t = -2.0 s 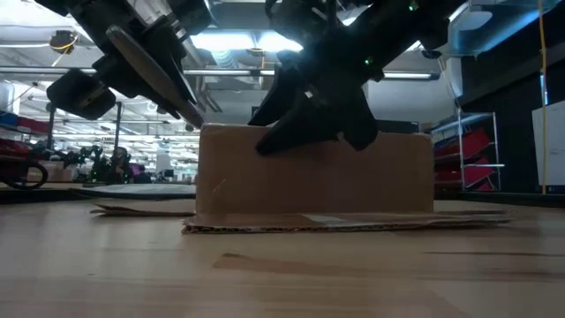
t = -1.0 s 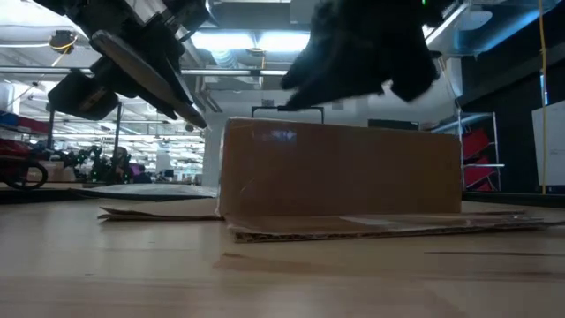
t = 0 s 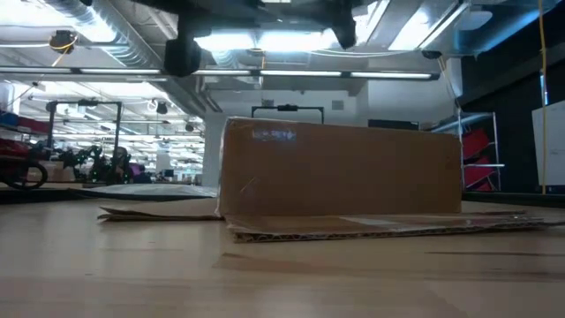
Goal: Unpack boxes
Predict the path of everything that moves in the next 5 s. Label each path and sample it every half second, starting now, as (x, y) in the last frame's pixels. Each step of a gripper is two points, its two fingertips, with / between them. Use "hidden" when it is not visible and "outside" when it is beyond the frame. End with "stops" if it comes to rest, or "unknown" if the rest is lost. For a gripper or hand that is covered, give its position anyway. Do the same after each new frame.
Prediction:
gray utility knife: (238, 3) (238, 4) (237, 10) (236, 16) (237, 11) (239, 7) (240, 10) (242, 9) (244, 9) (253, 13) (261, 16)
left gripper: (270, 15)/(272, 2) (266, 17)/(275, 1) (266, 24)/(273, 6) (267, 31)/(272, 11) (268, 26)/(275, 8) (275, 18)/(274, 5) (273, 23)/(273, 5) (270, 24)/(275, 3) (272, 23)/(276, 3) (281, 25)/(284, 6) (290, 27)/(292, 8)
right gripper: (269, 4)/(278, 0) (271, 0)/(278, 0) (263, 5)/(271, 0) (255, 10)/(264, 0) (260, 32)/(264, 0) (272, 35)/(271, 0) (273, 32)/(272, 0) (268, 36)/(269, 0) (261, 34)/(263, 0) (261, 29)/(261, 0) (260, 25)/(259, 0)

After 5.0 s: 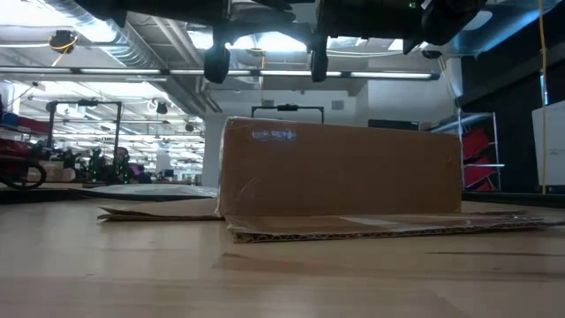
gray utility knife: (261, 16) (263, 11) (264, 14) (299, 40) (347, 87) (379, 110) (395, 120) hidden hidden hidden (442, 197)
left gripper: (290, 27)/(292, 8) (291, 24)/(293, 4) (283, 49)/(296, 0) (277, 56)/(287, 9) (276, 58)/(286, 12) (278, 56)/(284, 10) (277, 66)/(283, 23) (273, 85)/(283, 48) (272, 92)/(282, 58) (273, 92)/(283, 58) (275, 88)/(284, 54)
right gripper: (260, 25)/(259, 0) (259, 20)/(258, 4) (271, 17)/(261, 0) (299, 32)/(294, 21) (333, 72)/(338, 64) (370, 107)/(379, 98) (391, 143)/(400, 135) (396, 173)/(405, 167) (407, 186)/(416, 181) (414, 192)/(423, 187) (421, 196)/(430, 192)

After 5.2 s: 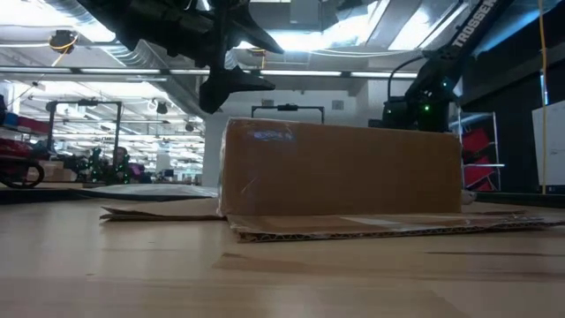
right gripper: (424, 198)/(433, 193) (409, 199)/(445, 194) stops

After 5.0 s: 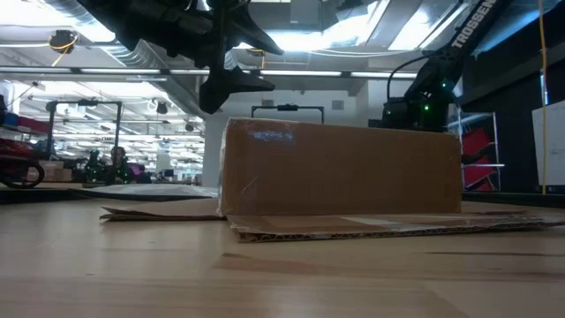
left gripper: (275, 87)/(283, 53) (275, 87)/(283, 53) (275, 87)/(283, 53) (272, 94)/(280, 61) (257, 108)/(257, 83) (254, 120)/(261, 102) (258, 124)/(269, 105) stops
right gripper: (409, 196)/(448, 192) (407, 190)/(446, 186) (405, 184)/(444, 180) (400, 168)/(436, 165) (360, 133)/(363, 124) (343, 104)/(343, 96) (345, 95)/(349, 89) (354, 114)/(359, 109) (352, 116)/(356, 111) (356, 106)/(361, 101) (371, 138)/(376, 133)

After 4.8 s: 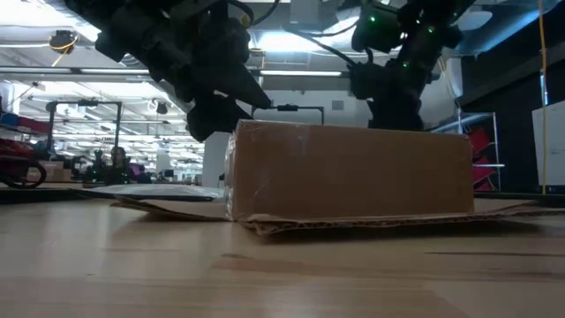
brown cardboard box: (345, 178) (349, 180) (349, 181) (349, 181) (349, 181) (349, 181) (352, 181) (356, 182) (359, 182) stops
left gripper: (260, 127)/(271, 107) (260, 126)/(271, 105) (264, 118)/(275, 99) (268, 110)/(279, 93) (271, 96)/(282, 86) (273, 81)/(285, 78) (267, 100)/(280, 97) (258, 128)/(274, 123) (249, 155)/(267, 148) stops
right gripper: (385, 163)/(390, 157) (350, 102)/(354, 96) (350, 93)/(355, 88) (351, 85)/(357, 80) (353, 86)/(358, 81) (355, 86)/(360, 82) (358, 86)/(364, 82) (363, 86)/(368, 83) (367, 86)/(373, 83) (364, 108)/(369, 106) (369, 138)/(375, 136)

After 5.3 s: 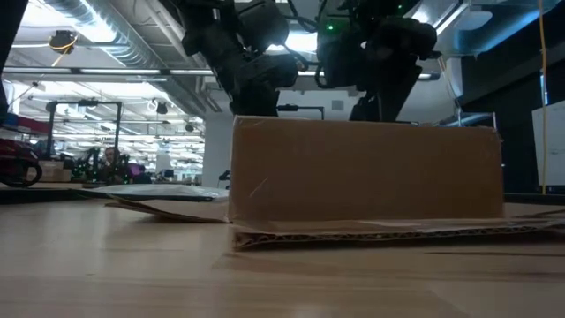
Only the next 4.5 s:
brown cardboard box: (363, 182) (365, 182) (365, 182) (365, 182) (353, 184) (342, 185) (330, 178) (317, 165) (314, 175) (312, 181)
left gripper: (251, 155)/(269, 148) (254, 155)/(273, 148) (256, 155)/(275, 148) (256, 155)/(275, 148) (256, 155)/(274, 148) (255, 154)/(274, 147) (258, 153)/(276, 146) (263, 152)/(281, 145) stops
right gripper: (373, 155)/(380, 154) (383, 160)/(390, 158) (387, 161)/(394, 159) (358, 150)/(365, 148) (365, 151)/(373, 149) (373, 152)/(381, 150) (373, 141)/(382, 139) (365, 119)/(373, 117) outside outside

